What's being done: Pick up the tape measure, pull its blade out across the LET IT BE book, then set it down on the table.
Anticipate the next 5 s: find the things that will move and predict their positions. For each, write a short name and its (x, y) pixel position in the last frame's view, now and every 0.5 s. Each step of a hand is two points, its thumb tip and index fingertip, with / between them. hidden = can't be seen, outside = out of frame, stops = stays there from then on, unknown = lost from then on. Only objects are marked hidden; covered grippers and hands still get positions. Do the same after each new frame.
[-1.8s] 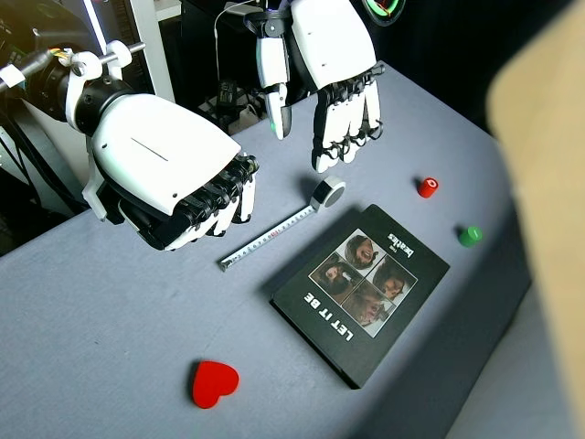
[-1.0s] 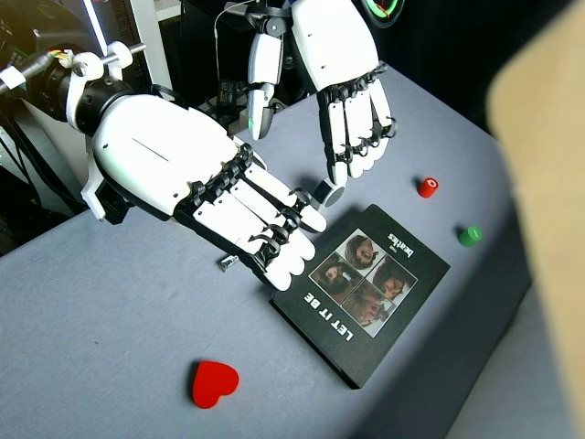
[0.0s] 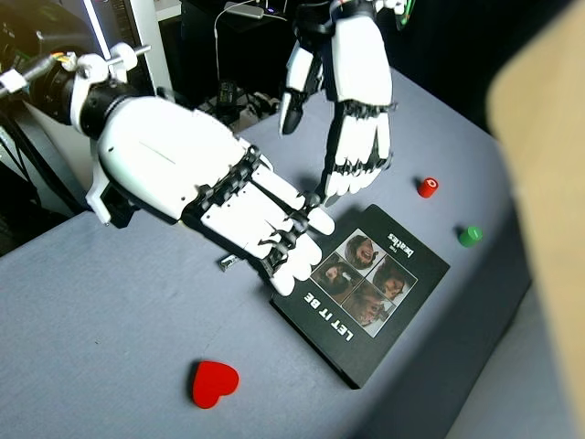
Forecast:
left robot hand: (270, 178)/(332, 230) (273, 178)/(336, 230) (269, 178)/(330, 231) (265, 178)/(324, 231) (264, 178)/(323, 230) (263, 178)/(322, 230) (262, 178)/(321, 230) (262, 179)/(321, 229) (261, 180)/(321, 228) (261, 180)/(320, 228) (270, 185)/(323, 232)
right robot hand: (284, 133)/(326, 198) (290, 143)/(332, 202) (293, 153)/(337, 206) (301, 163)/(346, 210) (310, 169)/(355, 213) (310, 172)/(353, 213) (309, 174)/(350, 213) (311, 177)/(342, 209) (312, 180)/(335, 204) (315, 182)/(330, 200) (330, 181)/(342, 203)

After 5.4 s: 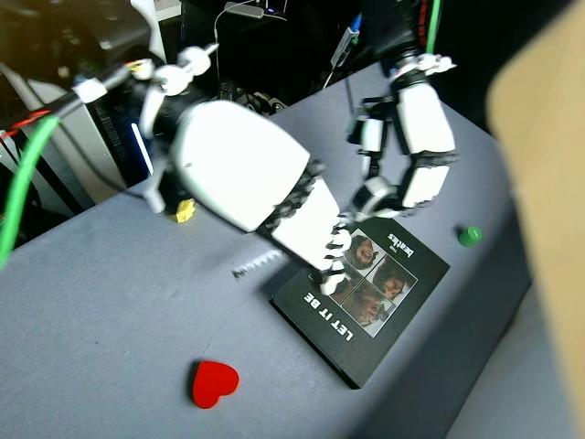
grey and white tape measure: (370, 195) (416, 187) (442, 183) (445, 182) (438, 183) (431, 183) stops
left robot hand: (309, 198)/(347, 240) (357, 212)/(384, 245) (379, 224)/(407, 250) (395, 234)/(421, 258) (402, 243)/(427, 267) (397, 254)/(422, 276) (388, 262)/(410, 284) (384, 264)/(404, 283) (379, 266)/(397, 282) (373, 268)/(389, 281) (367, 271)/(380, 281)
right robot hand: (367, 185)/(379, 209) (410, 177)/(427, 204) (430, 172)/(454, 199) (432, 172)/(457, 197) (425, 174)/(450, 198) (419, 175)/(442, 198) stops

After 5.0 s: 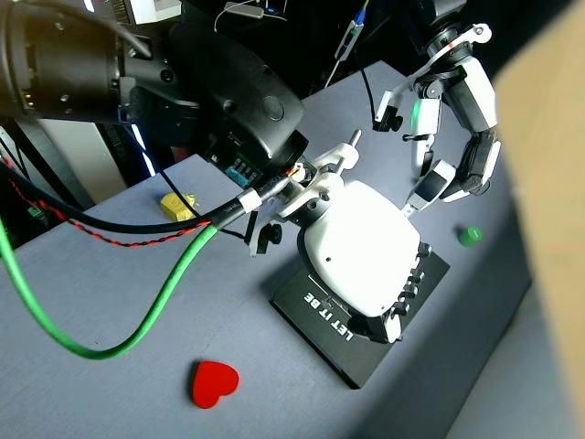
left robot hand: (367, 271)/(380, 281) (354, 281)/(366, 291) (330, 305)/(342, 316) (293, 346)/(307, 357) (270, 368)/(284, 379) (268, 370)/(281, 381) (266, 370)/(279, 381) (273, 352)/(297, 380) (311, 278)/(377, 390) (312, 209)/(395, 312) (300, 199)/(381, 289)

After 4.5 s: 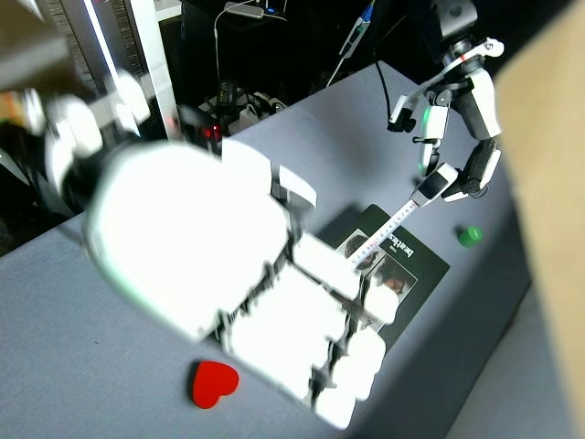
grey and white tape measure: (434, 185) (440, 191) (445, 196) (450, 196) (444, 196) (441, 196) (439, 197) (438, 198) (413, 171) (379, 160) (373, 172)
left robot hand: (312, 209)/(395, 312) (300, 199)/(381, 289) (289, 190)/(367, 266) (286, 188)/(364, 260) (283, 193)/(359, 261) (282, 193)/(359, 261) (282, 192)/(359, 259) (282, 191)/(359, 258) (282, 188)/(358, 254) (282, 185)/(358, 250) (280, 182)/(357, 245)
right robot hand: (425, 175)/(445, 198) (430, 181)/(451, 203) (435, 186)/(456, 208) (439, 187)/(460, 207) (434, 186)/(454, 207) (431, 187)/(451, 208) (429, 188)/(450, 209) (428, 189)/(449, 210) (405, 161)/(423, 185) (373, 150)/(388, 172) (367, 162)/(382, 184)

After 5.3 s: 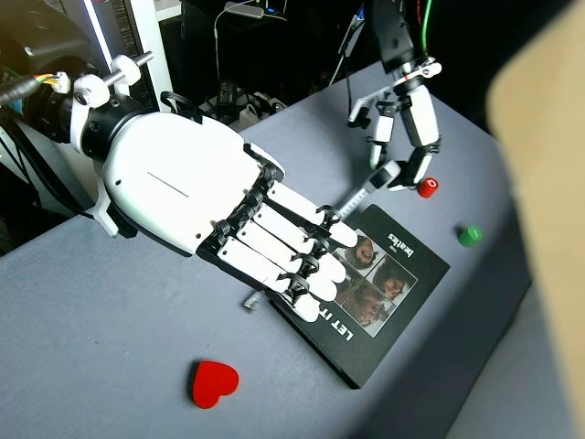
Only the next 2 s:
grey and white tape measure: (382, 177) (381, 177) (373, 184) stops
left robot hand: (280, 180)/(356, 242) (279, 180)/(354, 241) (279, 180)/(354, 241) (278, 183)/(348, 249) (277, 185)/(343, 254)
right robot hand: (376, 167)/(390, 187) (375, 168)/(389, 188) (373, 177)/(412, 203) (393, 172)/(448, 209) (409, 168)/(476, 214)

